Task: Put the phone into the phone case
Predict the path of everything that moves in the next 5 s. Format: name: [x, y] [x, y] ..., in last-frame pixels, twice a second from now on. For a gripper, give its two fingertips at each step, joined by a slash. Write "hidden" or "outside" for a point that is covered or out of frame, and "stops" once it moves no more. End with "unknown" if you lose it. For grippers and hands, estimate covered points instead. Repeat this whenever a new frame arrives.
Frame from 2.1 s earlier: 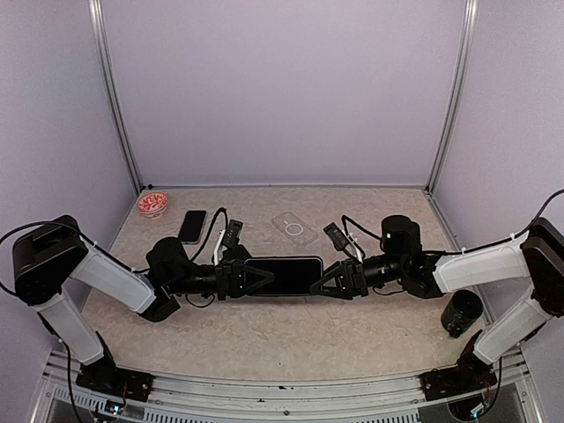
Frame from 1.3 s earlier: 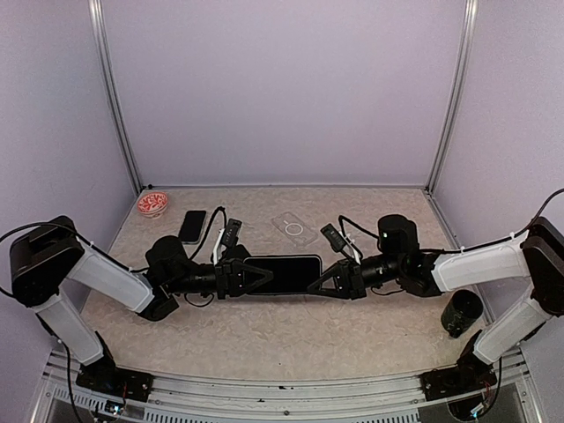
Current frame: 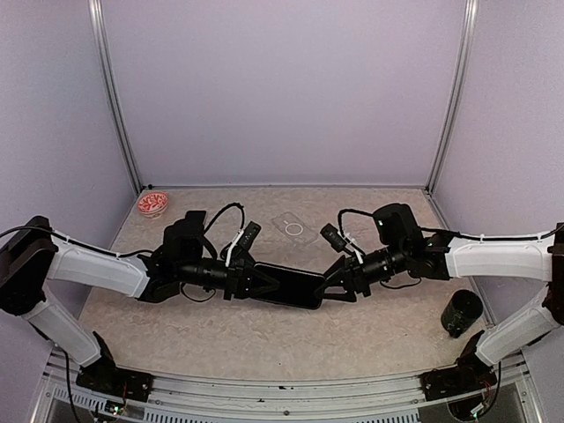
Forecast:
black phone in dark case: [287, 286] [290, 300] [292, 311] [288, 306] [286, 295] [295, 260] [303, 244] [301, 243] [295, 246] [291, 249] [285, 249]
robot's left gripper: [278, 284]/[278, 285] [283, 296]/[283, 298] [283, 308]/[283, 311] [274, 280]/[277, 290] [244, 250]/[250, 262] [236, 246]/[243, 255] [267, 262]/[272, 270] [285, 265]/[288, 271] [292, 267]/[292, 270] [291, 267]/[291, 267] [284, 270]/[284, 271]
robot's right gripper: [315, 295]/[318, 284] [313, 307]/[313, 301] [311, 319]/[310, 317] [308, 319]/[308, 318] [304, 305]/[304, 303] [313, 268]/[313, 267] [317, 259]/[318, 259] [315, 257]/[315, 257] [306, 265]/[307, 265] stops

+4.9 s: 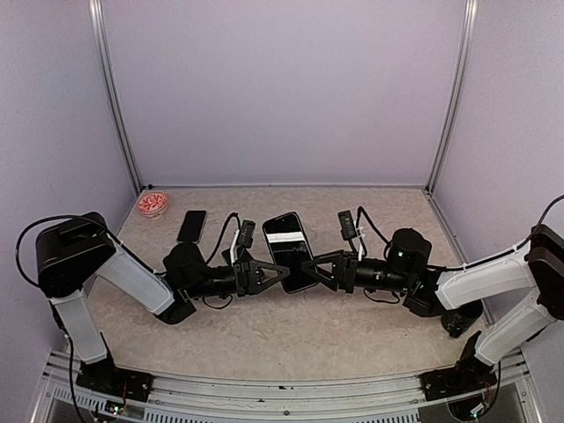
black phone in dark case: [291, 252] [269, 247] [236, 255] [204, 266] [194, 272] [184, 276] [184, 280] [184, 279] [179, 277] stops
robot's left gripper: [288, 271]/[288, 271] [264, 262]/[265, 262] [229, 272]/[232, 271] [196, 278]/[198, 277] [188, 285]/[190, 283] [177, 285]/[179, 283] [178, 288]/[180, 286] [175, 286]/[178, 285] [165, 284]/[171, 281] [163, 284]/[170, 281] [158, 280]/[168, 277]
robot's right gripper: [303, 266]/[306, 262] [304, 268]/[312, 262] [305, 269]/[315, 263] [308, 269]/[318, 262] [309, 271]/[318, 263] [306, 274]/[313, 267] [305, 280]/[310, 273] [303, 283]/[309, 276] stops

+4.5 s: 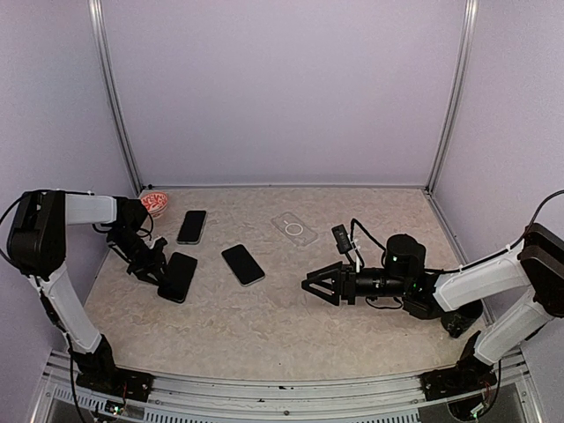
black phone with light edges: [243, 264] [243, 264] [243, 264] [243, 264] [243, 264] [243, 264] [243, 264] [243, 264] [243, 264] [246, 266] [255, 271]
robot's left gripper: [162, 284]/[170, 281] [158, 280]/[168, 277] [149, 247]/[176, 239] [131, 209]/[159, 203] [121, 223]/[148, 211] [148, 229]/[175, 217] [191, 245]/[222, 235] [213, 261]/[244, 253] [223, 262]/[253, 255] [228, 256]/[259, 250] [248, 257]/[278, 253]
robot's right gripper: [303, 284]/[308, 277] [303, 284]/[308, 277] [303, 283]/[312, 275] [303, 262]/[328, 254] [292, 254]/[319, 242] [273, 270]/[298, 258] [281, 269]/[306, 257] [296, 266]/[322, 254] [304, 264]/[331, 252] stops

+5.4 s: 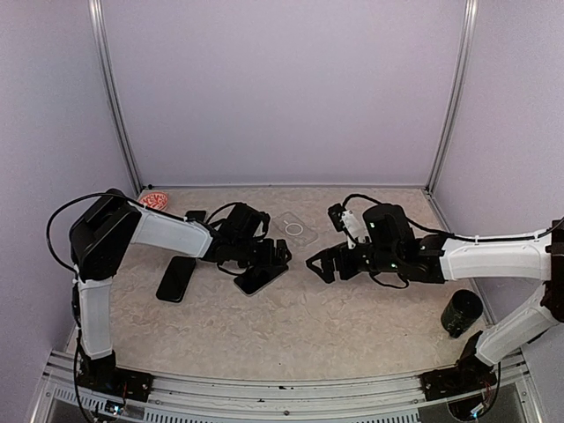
black phone with light edges: [262, 277] [266, 280] [271, 283] stops
clear phone case with white ring: [294, 228] [294, 228] [294, 228] [294, 228] [294, 228] [294, 228] [294, 228] [291, 229] [281, 230] [275, 230] [275, 230]
robot's left gripper: [261, 260]/[290, 258] [281, 267]/[307, 268] [278, 266]/[305, 266] [251, 233]/[277, 228] [235, 248]/[261, 244] [223, 252]/[248, 248] [220, 253]/[246, 249] [220, 255]/[245, 251] [224, 258]/[249, 253] [226, 259]/[252, 256] [241, 229]/[273, 229]
robot's right gripper: [309, 262]/[336, 251] [321, 251]/[349, 240] [324, 250]/[352, 240] [324, 246]/[355, 238] [325, 221]/[357, 216] [323, 221]/[352, 214] [317, 224]/[344, 215] [313, 231]/[339, 223] [291, 245]/[316, 232] [271, 245]/[297, 230] [303, 247]/[332, 236]

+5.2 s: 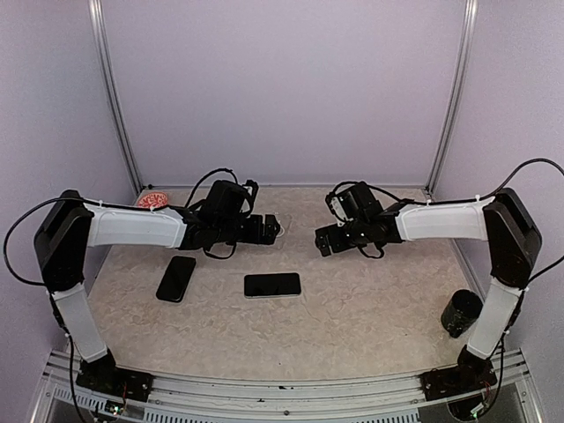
clear phone case with white ring: [275, 230] [275, 230] hidden hidden hidden [273, 235] [276, 247] [281, 253] stops
robot's left gripper: [247, 226]/[278, 229] [265, 225]/[291, 230] [276, 232]/[296, 237] [279, 239]/[291, 243] [282, 241]/[283, 241] [273, 248]/[274, 248] [274, 266]/[274, 266] [275, 267]/[277, 268] [271, 263]/[277, 269] [262, 260]/[270, 267] [251, 254]/[259, 260]
robot's right gripper: [316, 244]/[347, 235] [335, 253]/[367, 245] [341, 253]/[373, 247] [342, 254]/[374, 248] [341, 253]/[372, 248] [340, 254]/[371, 249] [337, 257]/[368, 252] [336, 257]/[367, 253] [335, 259]/[365, 255] stops

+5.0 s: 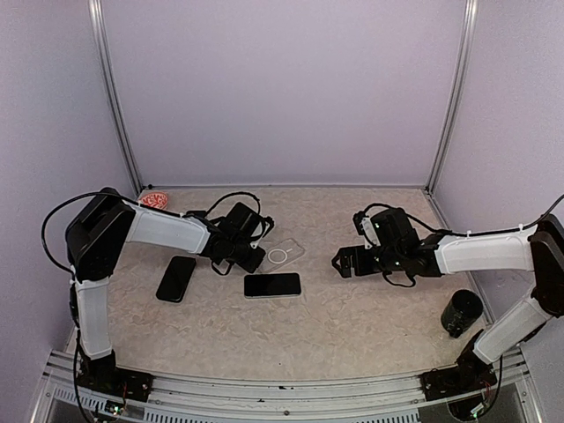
clear phone case with white ring: [279, 256] [279, 256] [278, 255] [276, 252] [272, 250] [269, 249] stops
robot's left gripper: [251, 254]/[259, 260] [243, 248]/[253, 254] [245, 250]/[255, 256] [242, 246]/[251, 252] [242, 235]/[252, 240] [241, 229]/[252, 234] [227, 232]/[252, 237] [231, 261]/[262, 264] [225, 264]/[256, 265] [219, 267]/[250, 268] [220, 265]/[250, 265]
robot's right gripper: [334, 262]/[364, 258] [333, 263]/[363, 260] [332, 264]/[362, 261] [332, 265]/[362, 262] [332, 267]/[361, 263] [332, 267]/[361, 264] [323, 272]/[348, 261] [306, 284]/[320, 255] [294, 294]/[296, 261] [290, 300]/[290, 269] [287, 301]/[286, 273]

